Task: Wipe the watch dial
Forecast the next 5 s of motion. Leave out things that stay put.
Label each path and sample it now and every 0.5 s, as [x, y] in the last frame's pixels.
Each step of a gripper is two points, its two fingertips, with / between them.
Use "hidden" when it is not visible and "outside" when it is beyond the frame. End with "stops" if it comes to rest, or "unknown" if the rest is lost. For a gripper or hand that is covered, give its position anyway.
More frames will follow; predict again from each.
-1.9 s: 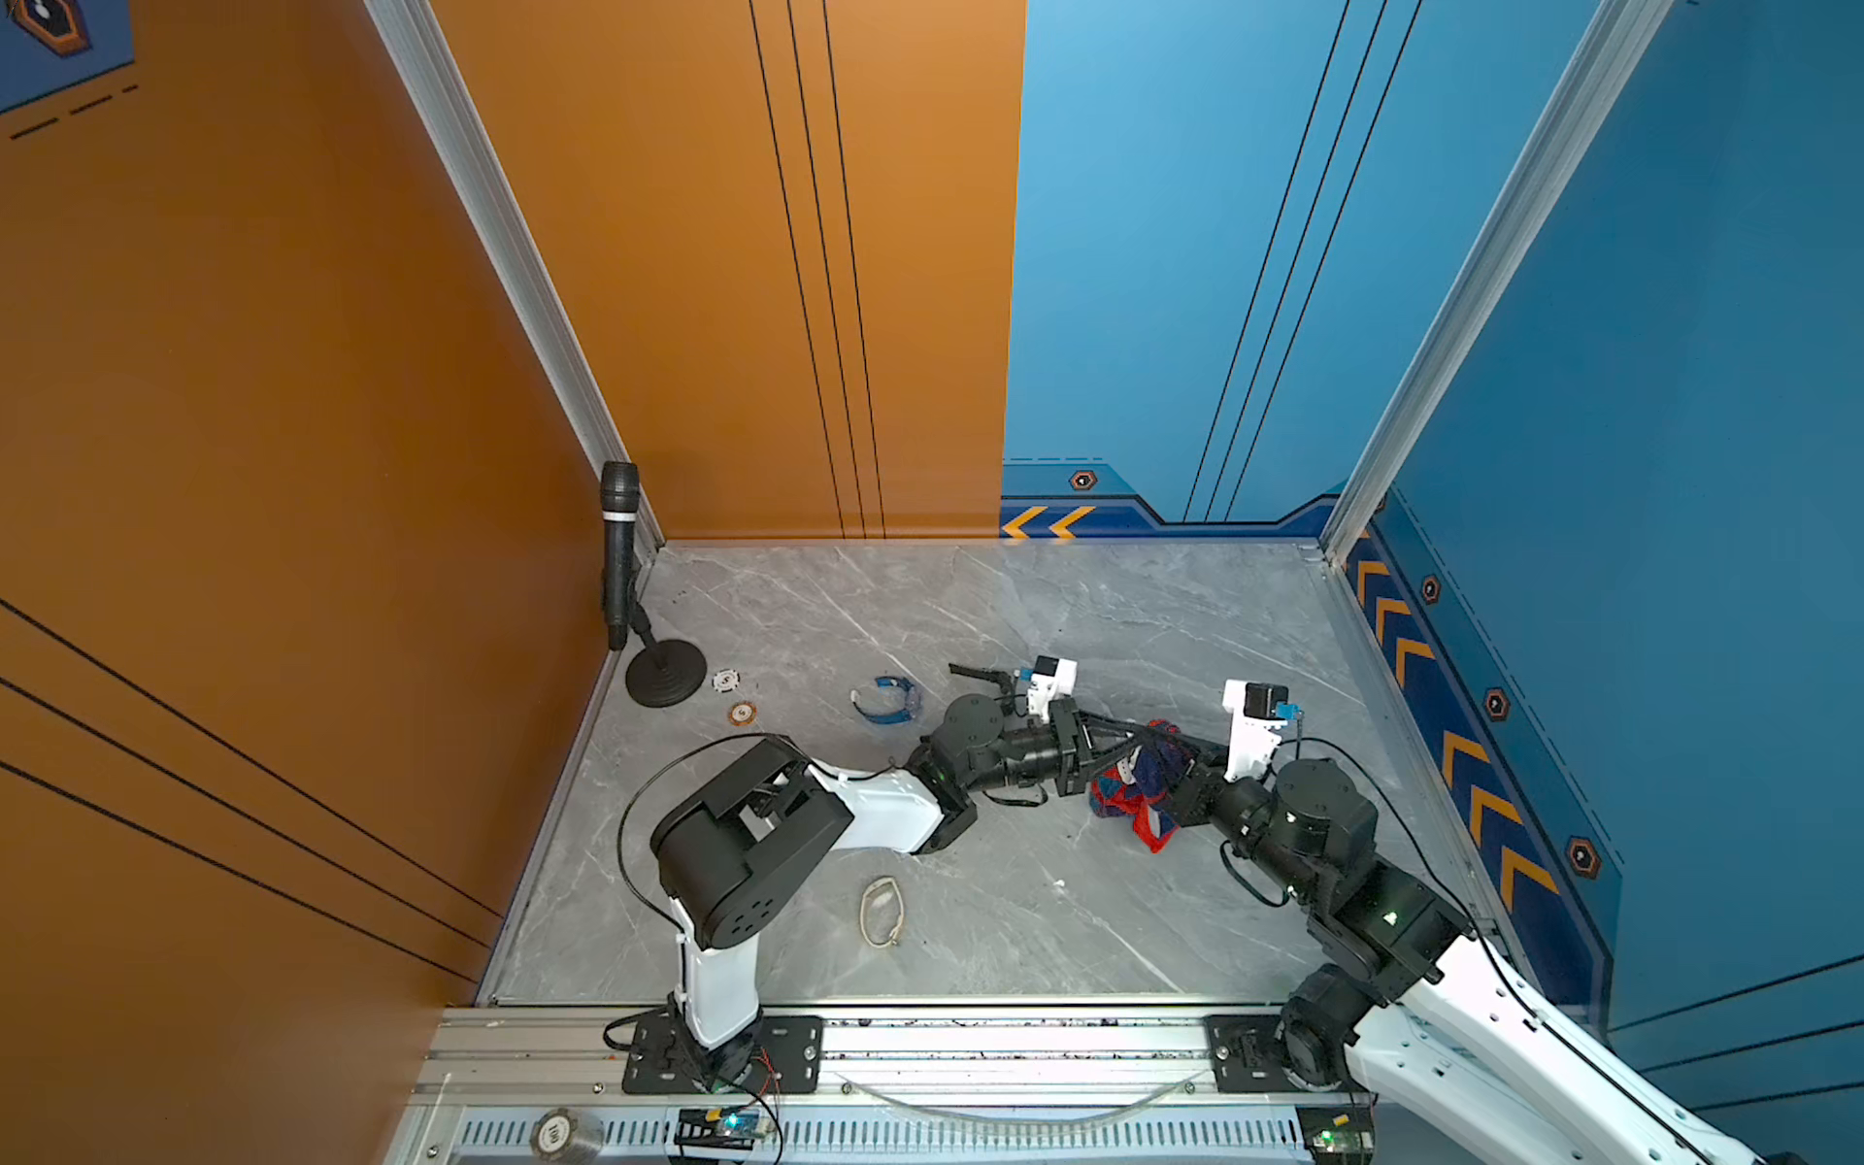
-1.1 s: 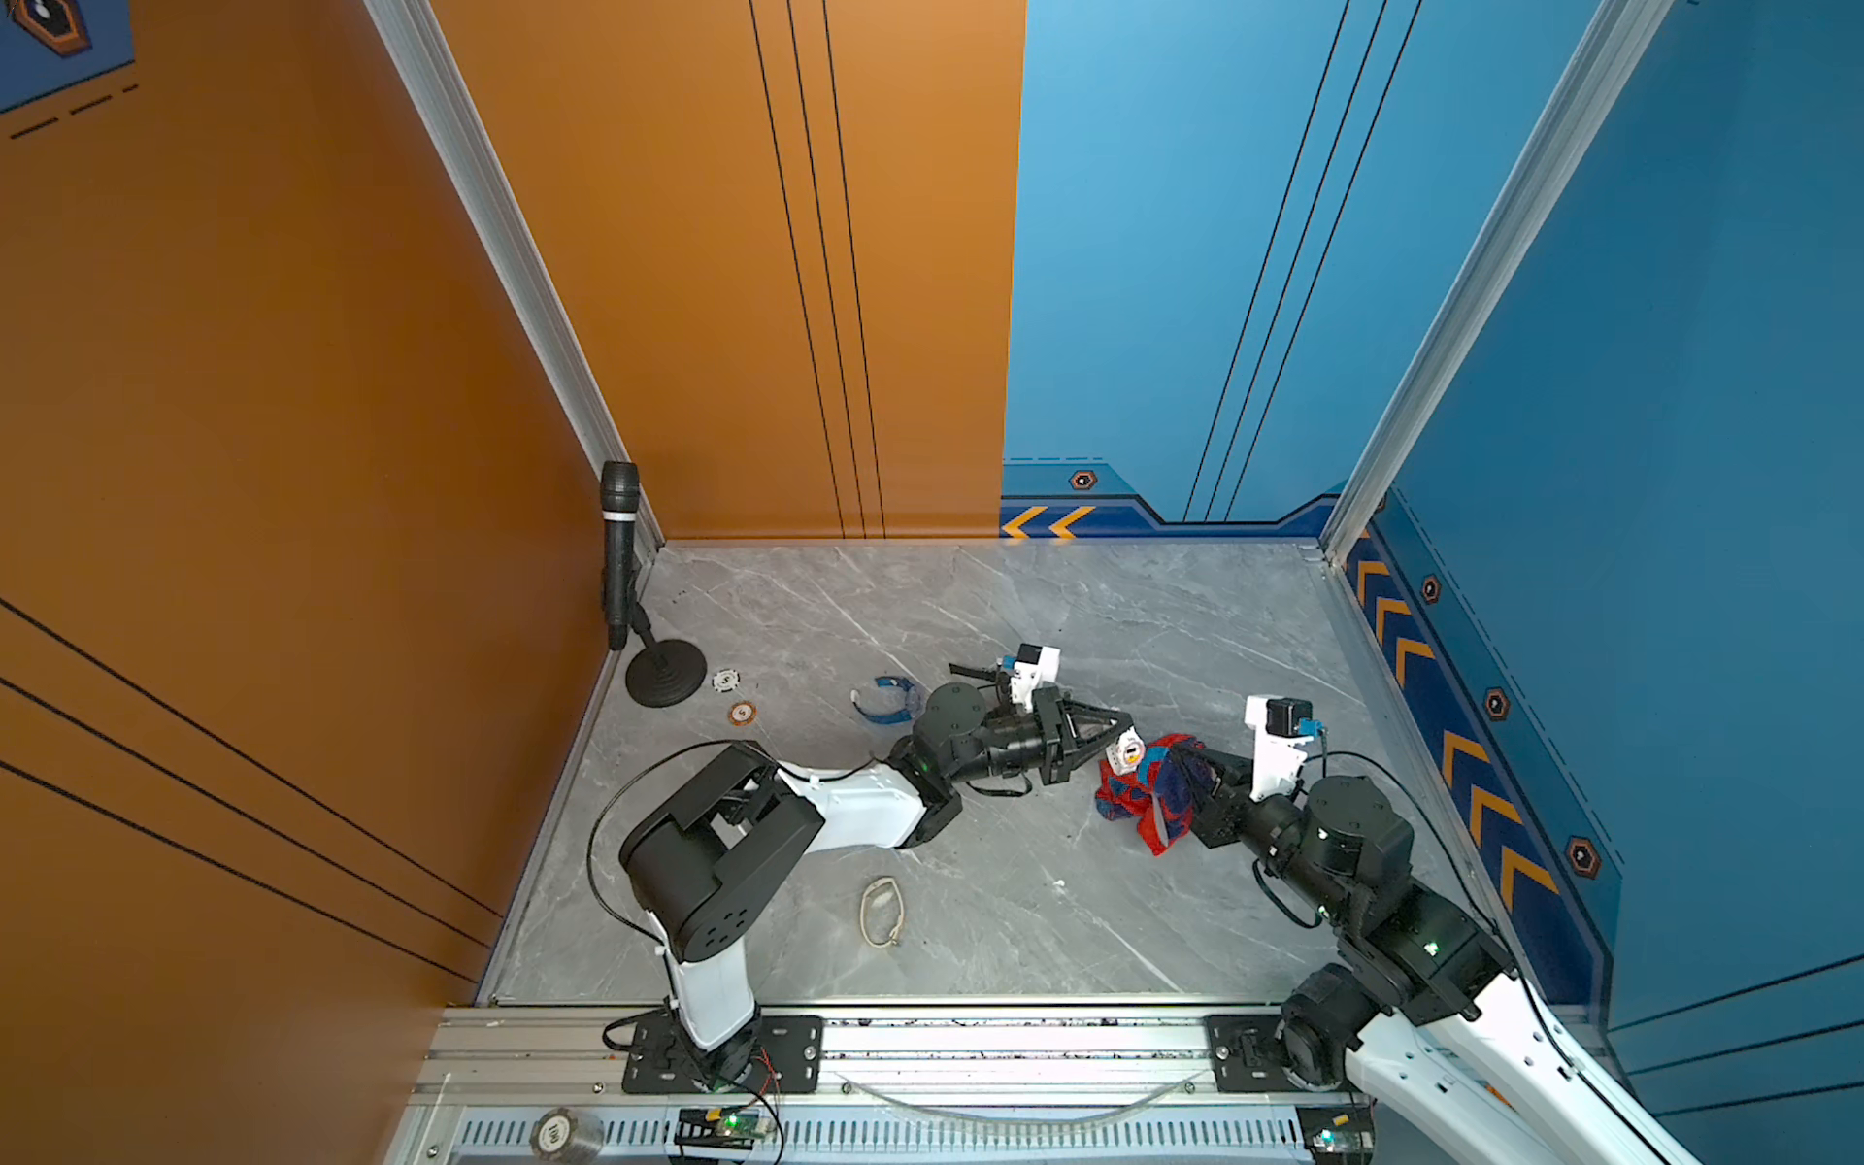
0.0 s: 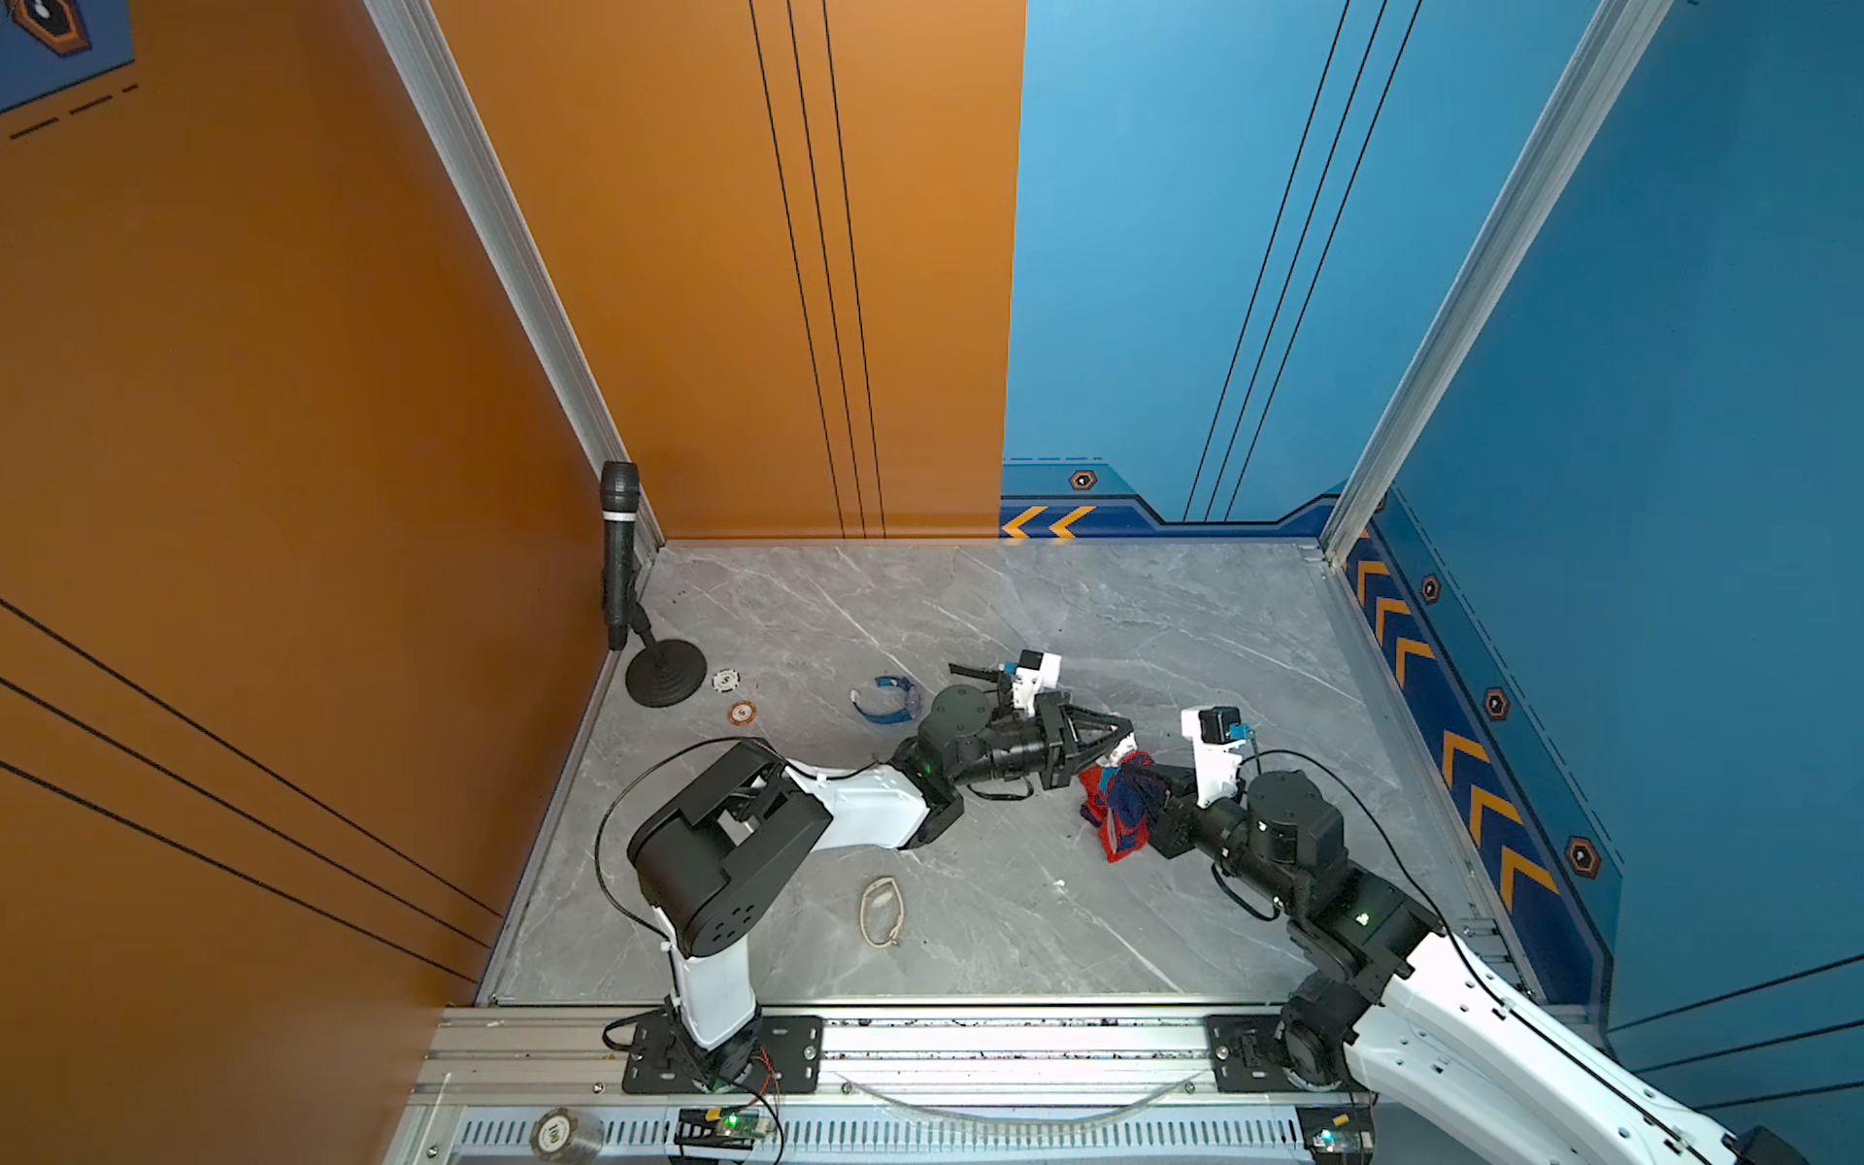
red and blue cloth: [1121, 804] [1124, 804] [1121, 807] [1121, 801] [1120, 798] [1123, 794] [1155, 783] [1206, 776] stops
white watch with rose-gold dial: [1118, 749] [1121, 749] [1124, 751] [1124, 746] [1126, 742] [1128, 742] [1137, 760] [1134, 754] [1098, 742] [1017, 761] [1014, 759]
robot's left gripper: [1132, 731]/[1132, 731] [1134, 730]/[1134, 729] [1137, 735]/[1137, 735] [1138, 730]/[1138, 730] [1137, 729]/[1137, 729] [1138, 724]/[1138, 724] [1148, 739]/[1148, 739] [1138, 726]/[1138, 725] [1125, 725]/[1125, 725] [1031, 760]/[1032, 760] [1036, 759]/[1037, 759]
robot's right gripper: [1131, 768]/[1132, 767] [1132, 764]/[1133, 763] [1132, 766]/[1133, 766] [1132, 760]/[1134, 759] [1131, 759]/[1132, 759] [1136, 753]/[1137, 752] [1195, 743]/[1196, 743] [1249, 734]/[1251, 734] [1259, 738]/[1261, 738] [1236, 735]/[1238, 735] [1224, 731]/[1226, 731]

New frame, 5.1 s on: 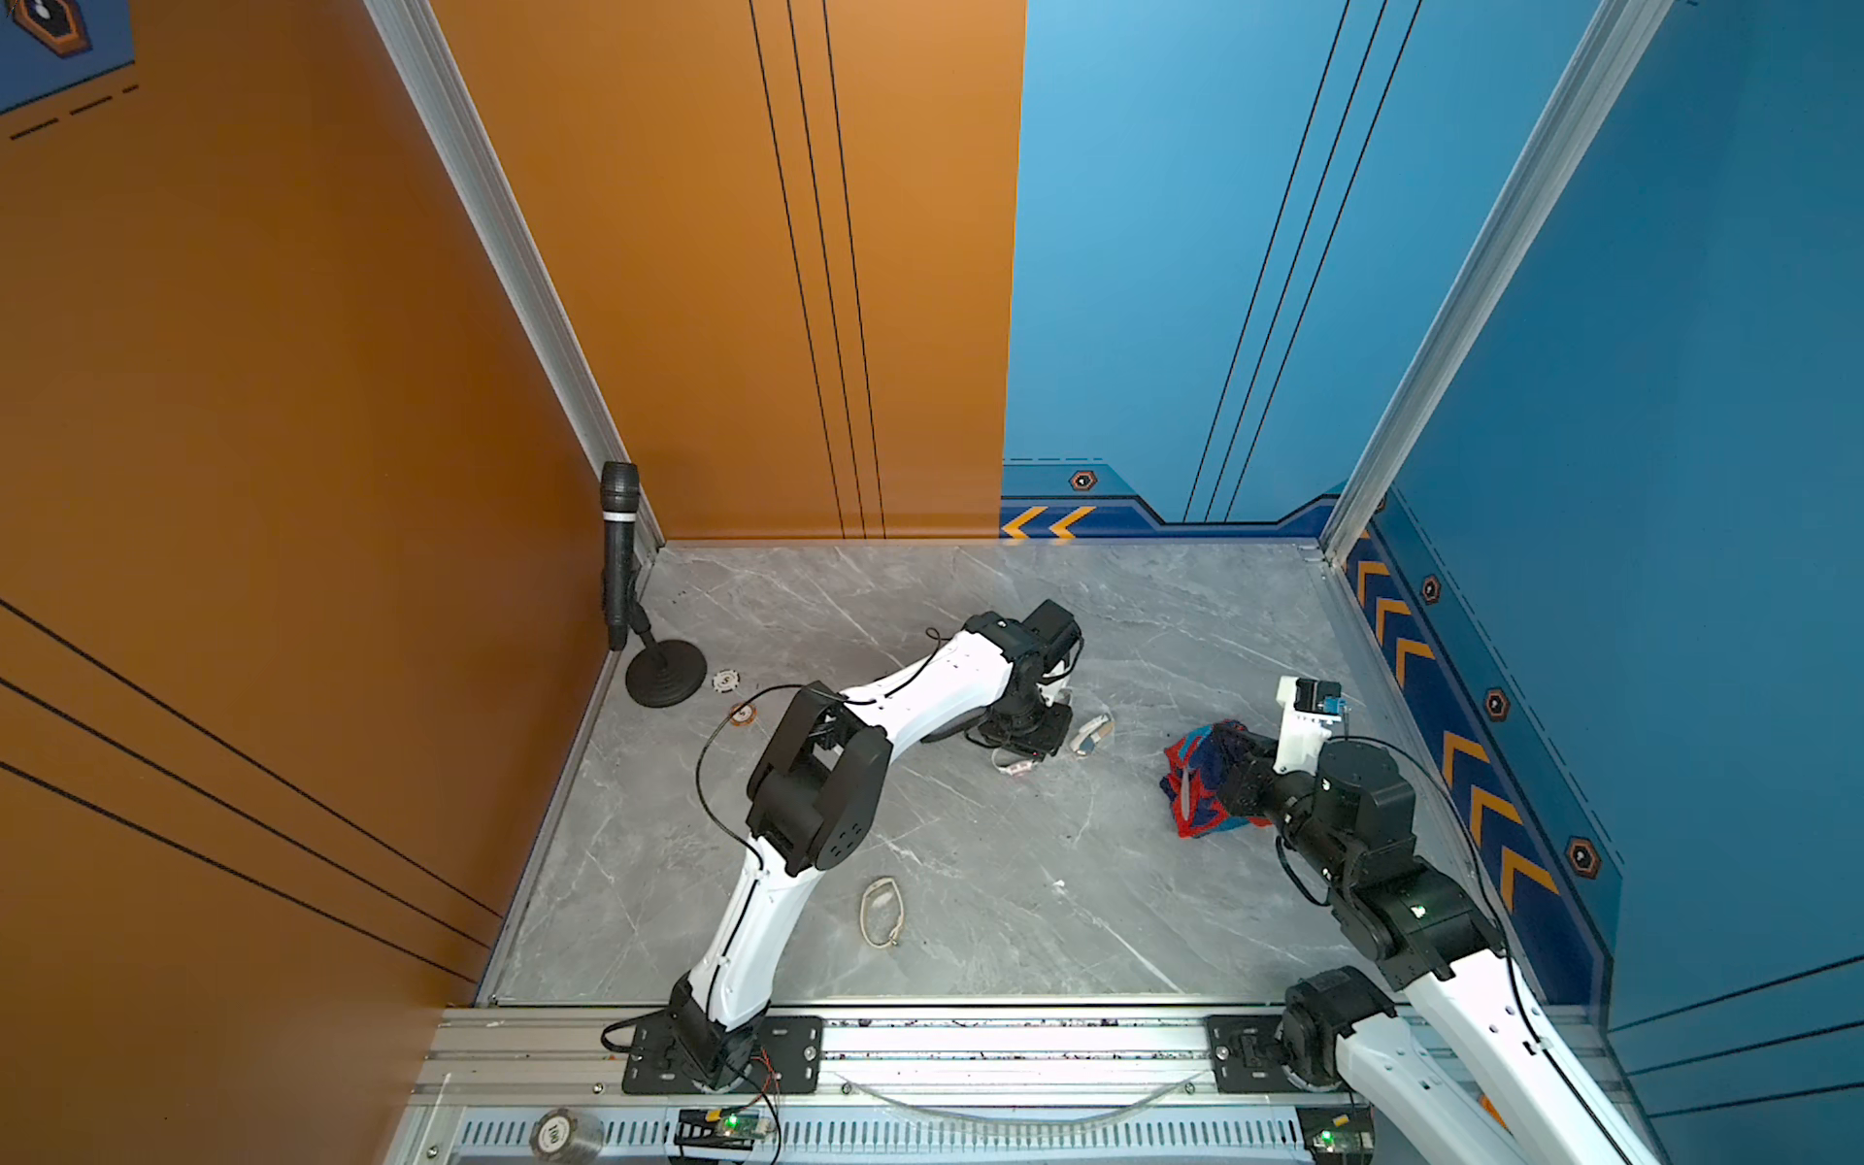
red and blue cloth: [1209, 778] [1210, 776] [1187, 786] [1152, 804] stops
beige watch: [880, 912] [880, 912] [880, 912] [880, 912] [880, 912] [880, 912] [880, 911] [892, 903] [990, 903] stops
robot's left gripper: [1039, 756]/[1041, 757] [1031, 750]/[1055, 757] [1013, 744]/[1047, 755] [939, 842]/[978, 848] [879, 877]/[911, 873] [894, 882]/[918, 878] [890, 891]/[914, 888] [905, 891]/[905, 891] [1007, 909]/[1007, 909] [998, 905]/[1011, 928] [952, 890]/[992, 906]
robot's right gripper: [1224, 731]/[1226, 731] [1227, 730]/[1228, 731] [1213, 738]/[1215, 738] [1165, 762]/[1166, 762] [1144, 773]/[1146, 772] [1140, 769]/[1142, 768] [1136, 769]/[1138, 768] [1131, 766]/[1132, 766] [1160, 761]/[1162, 760] stops

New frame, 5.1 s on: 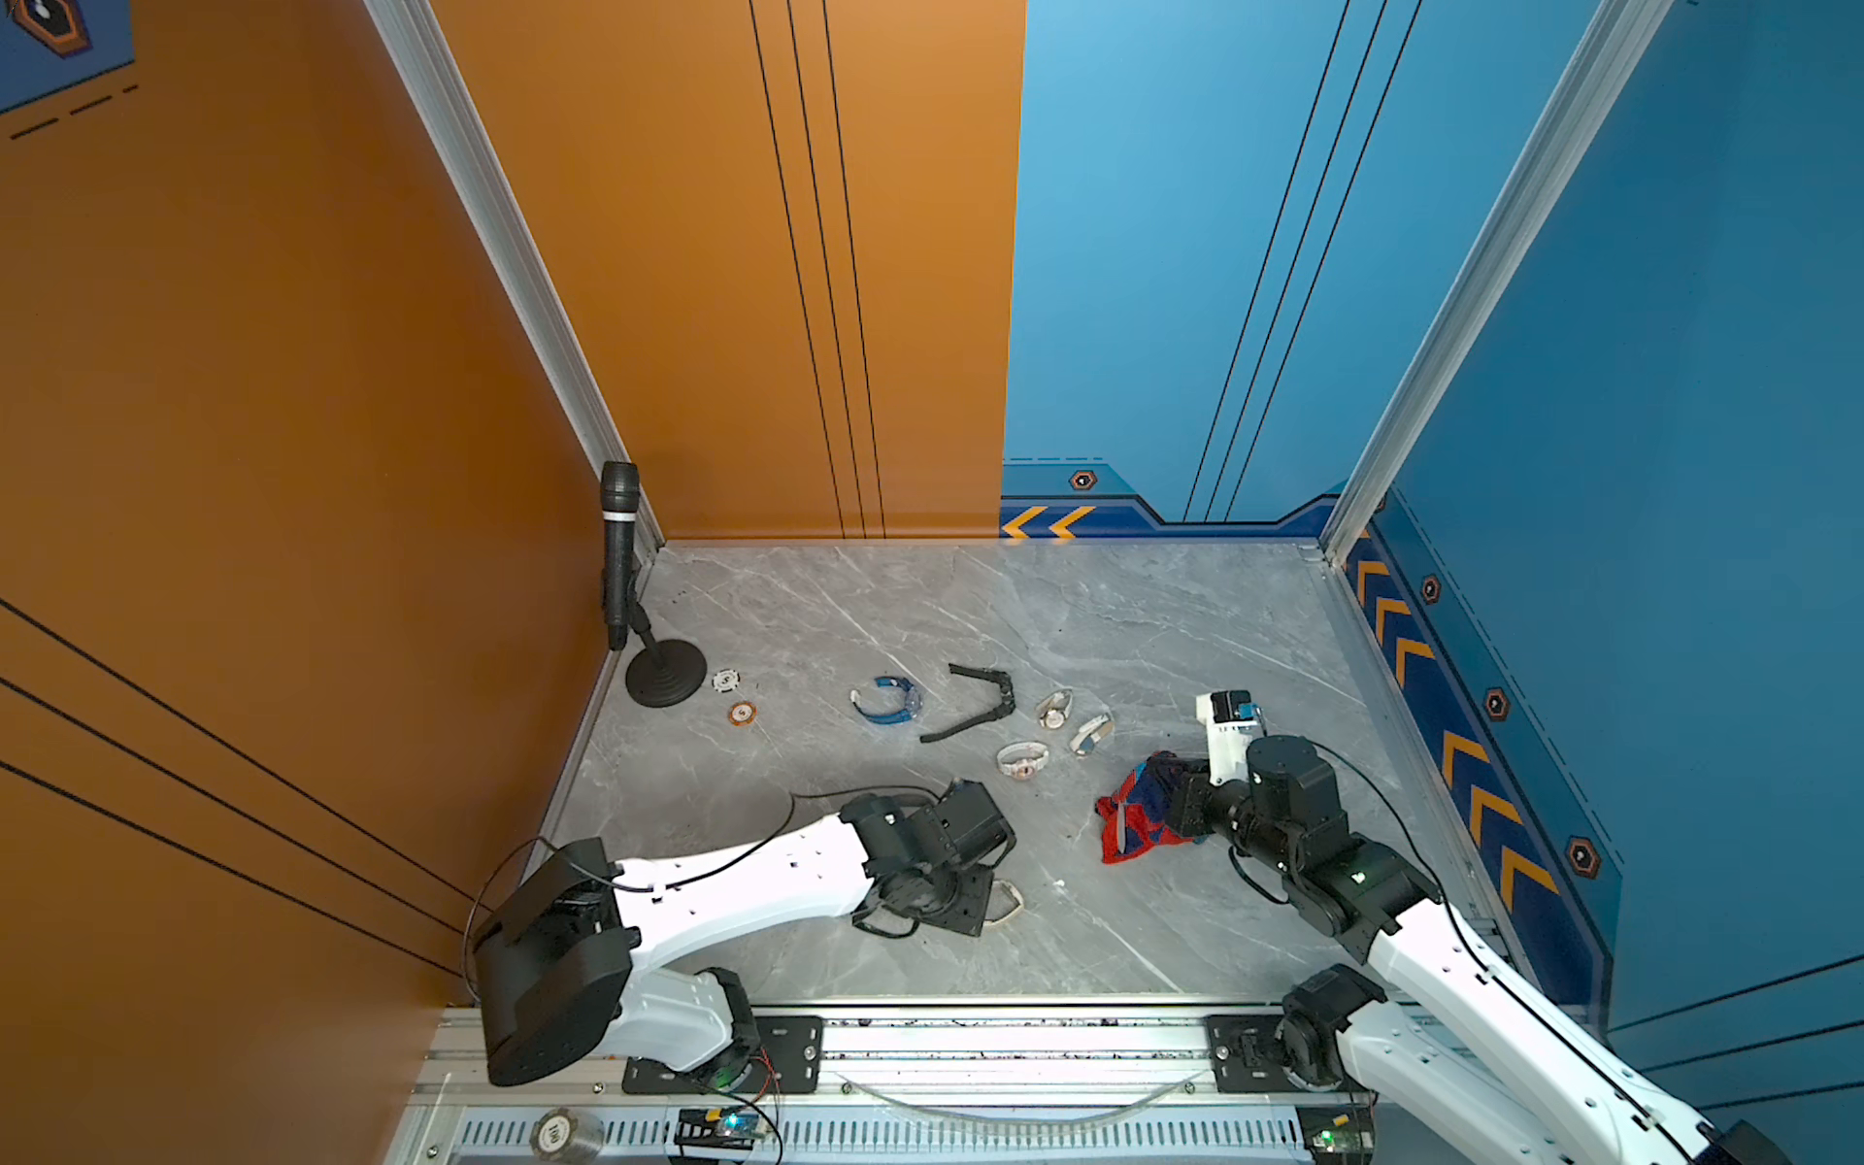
beige watch: [990, 903] [990, 903] [990, 903] [984, 909] [984, 906] [982, 908] [1000, 867] [1015, 839] [1017, 841] [1019, 842] hidden
robot's left gripper: [939, 901]/[981, 911] [922, 907]/[960, 905] [948, 887]/[984, 888] [969, 874]/[1004, 880] [951, 898]/[985, 906] [956, 909]/[969, 912] [977, 858]/[977, 858] [1003, 825]/[1005, 827] [984, 787]/[1011, 805] [993, 839]/[1030, 829] [1052, 862]/[1073, 836]

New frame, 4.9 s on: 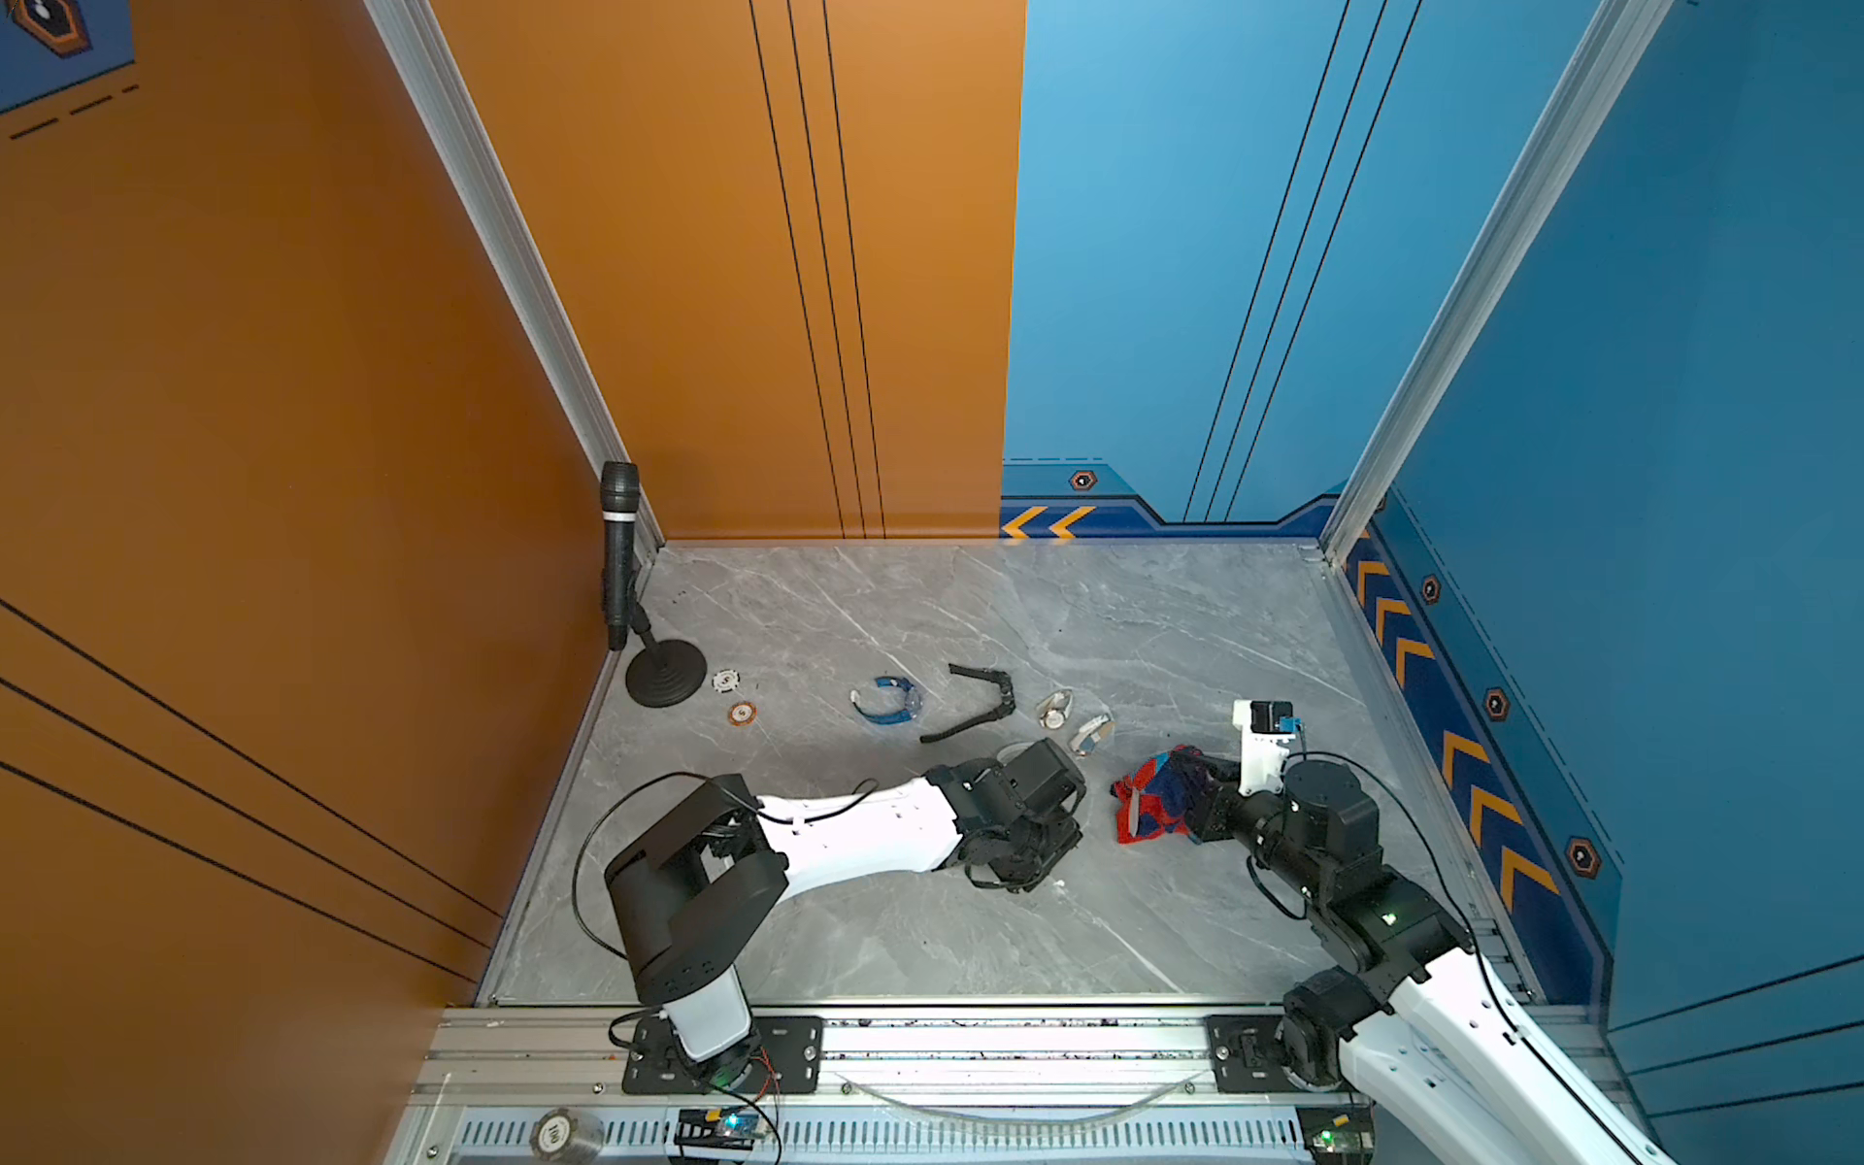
red and blue cloth: [1156, 795] [1159, 795] [1159, 795] [1159, 795] [1159, 797] [1157, 800] [1141, 788] [1145, 788] [1150, 789] [1136, 799] [1114, 810]
beige watch: hidden hidden [1022, 853] [1025, 851] [1028, 846] [1030, 819] [1066, 743] [1090, 735] [1090, 750] [1087, 743] [1081, 734]
robot's left gripper: [1049, 864]/[1071, 840] [1021, 884]/[1035, 855] [1013, 871]/[1024, 841] [1011, 865]/[1020, 841] [1023, 855]/[1026, 848] [1029, 837]/[1029, 837] [1076, 748]/[1076, 748] [1108, 749]/[1108, 749] [1098, 765]/[1098, 765] [1091, 760]/[1091, 760] [1086, 739]/[1086, 739]
robot's right gripper: [1181, 758]/[1182, 758] [1185, 758]/[1187, 758] [1184, 761]/[1186, 761] [1184, 760]/[1186, 760] [1184, 760]/[1186, 760] [1183, 764]/[1184, 764] [1161, 750]/[1163, 750] [1161, 740]/[1163, 740] [1171, 736]/[1173, 736] [1141, 751]/[1143, 751] [1122, 763]/[1123, 763]

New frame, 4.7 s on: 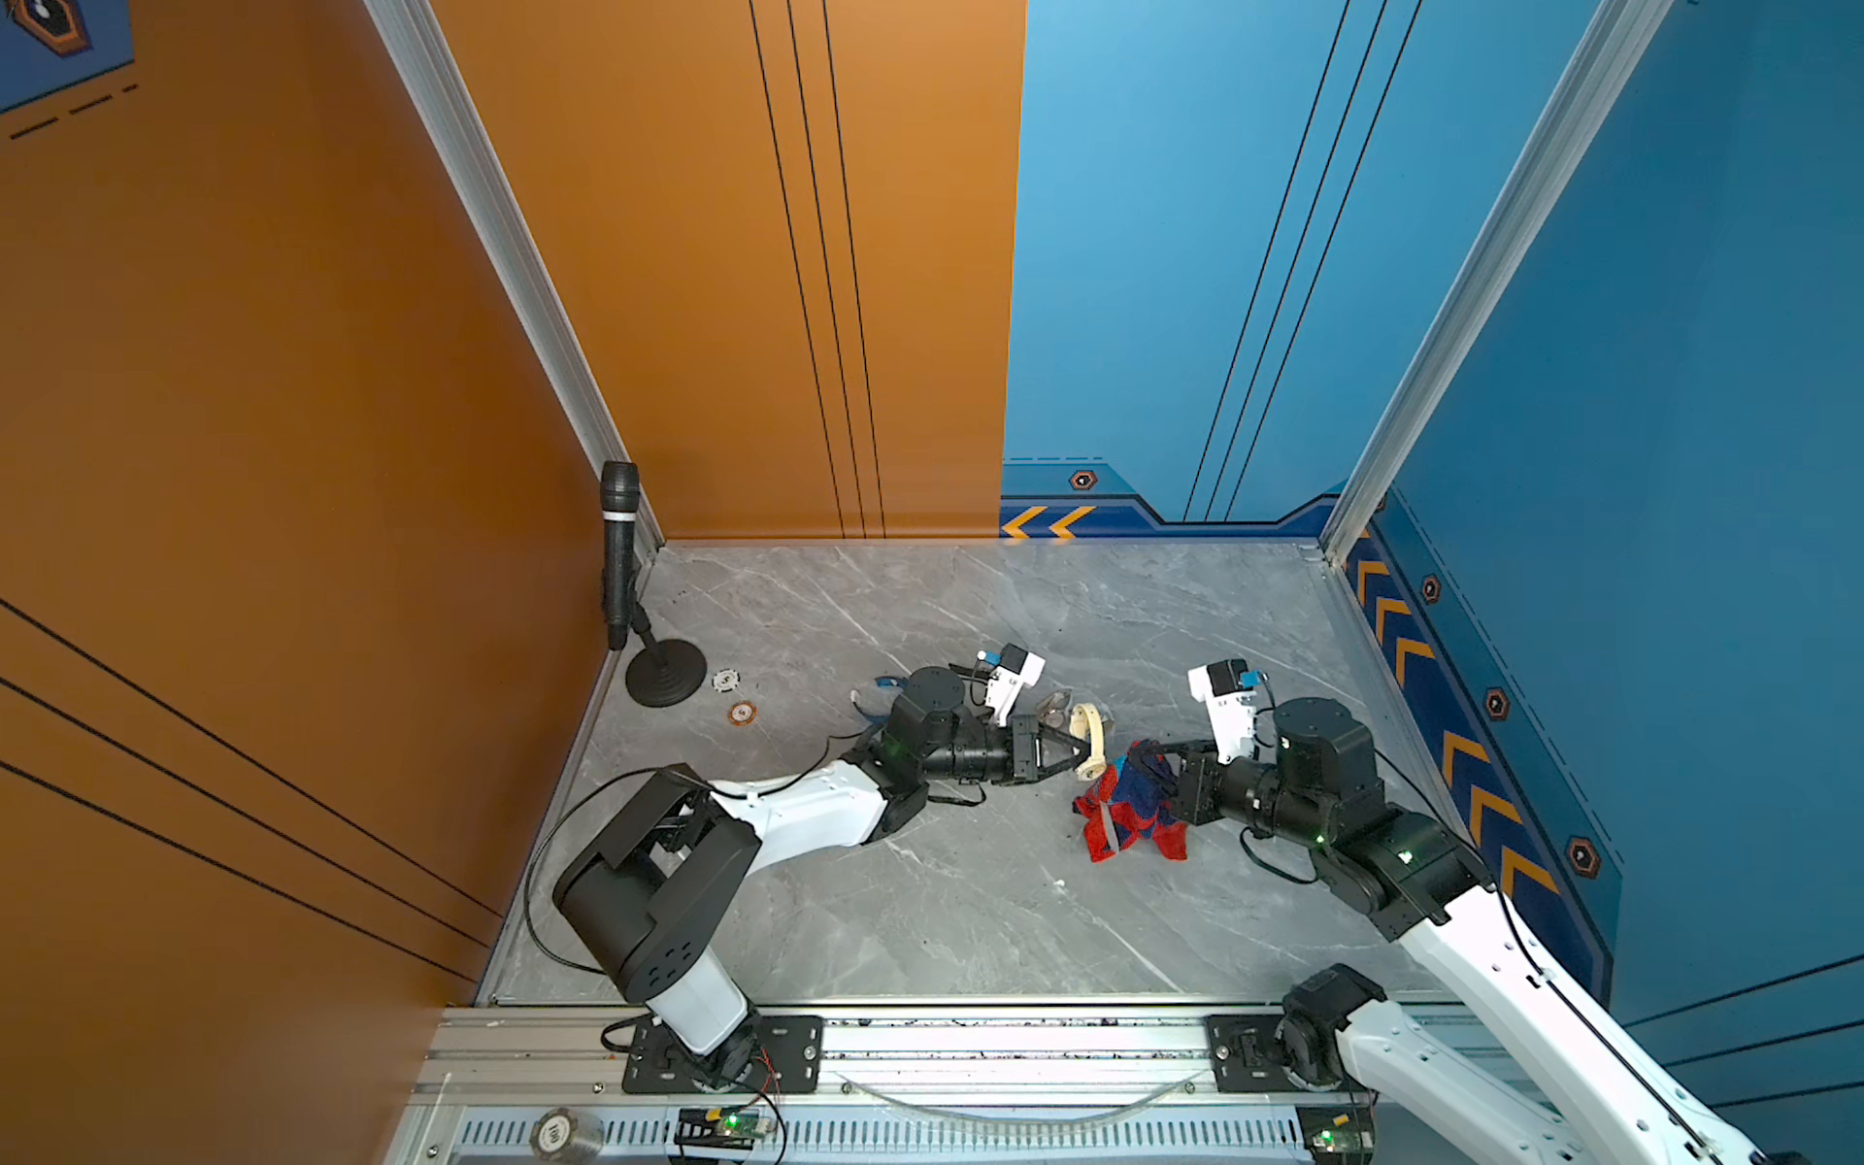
robot's right gripper: [1138, 755]/[1140, 754] [1100, 768]/[1102, 767] [1103, 754]/[1105, 754] [1141, 741]/[1143, 742] [1143, 763]/[1144, 763] [1103, 780]/[1104, 779] [1116, 758]/[1118, 758] [1136, 760]/[1138, 760] [1101, 763]/[1102, 763] [1103, 760]/[1104, 760] [1124, 765]/[1125, 765]

